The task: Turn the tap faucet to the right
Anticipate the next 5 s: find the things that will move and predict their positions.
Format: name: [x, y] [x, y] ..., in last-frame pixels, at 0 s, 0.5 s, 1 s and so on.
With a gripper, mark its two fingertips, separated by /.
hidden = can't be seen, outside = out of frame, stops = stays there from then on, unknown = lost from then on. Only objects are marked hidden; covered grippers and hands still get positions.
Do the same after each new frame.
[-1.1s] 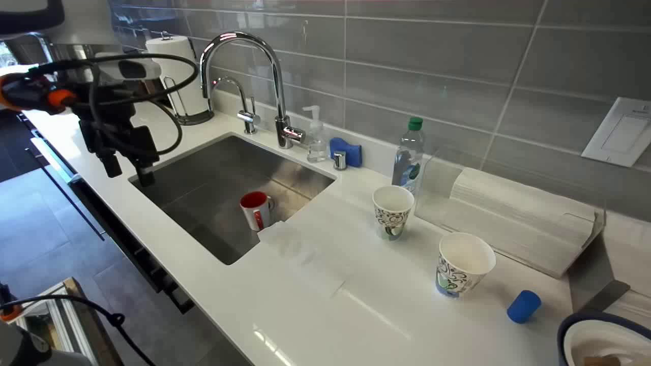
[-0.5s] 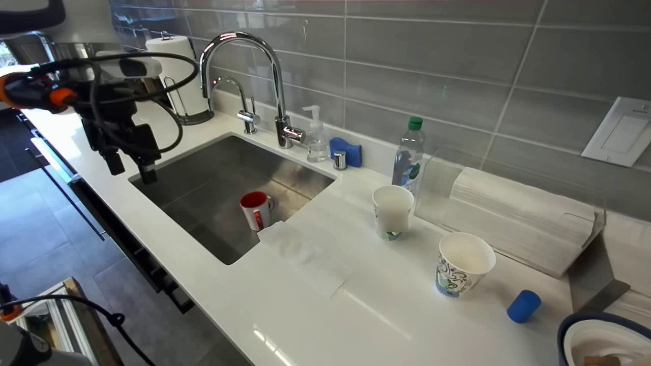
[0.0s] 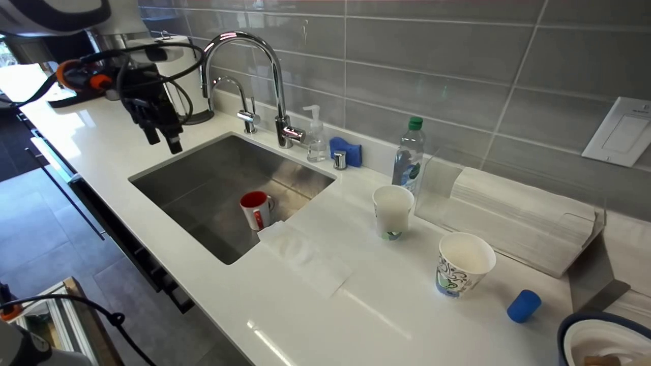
chrome gooseneck faucet: [251, 83] [251, 83] [251, 83] [252, 83] [252, 83] [253, 83] [258, 85] [263, 85] stops
gripper: [178, 153]/[157, 145] [196, 114]/[185, 105] [204, 85]/[191, 75] [218, 82]/[205, 73] [221, 85]/[208, 80] [228, 78]/[214, 74] [238, 75]/[222, 74] [243, 81]/[226, 80] [245, 84]/[227, 83] [251, 84]/[232, 84] [251, 84]/[232, 85]

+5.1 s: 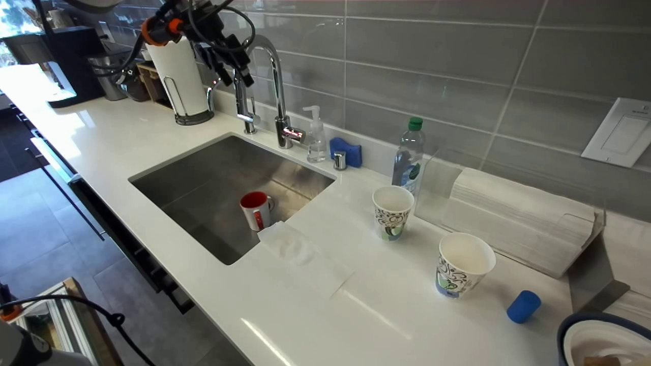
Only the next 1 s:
gripper: [250, 84]/[231, 84] [231, 50]/[210, 49] [242, 38]/[207, 38]

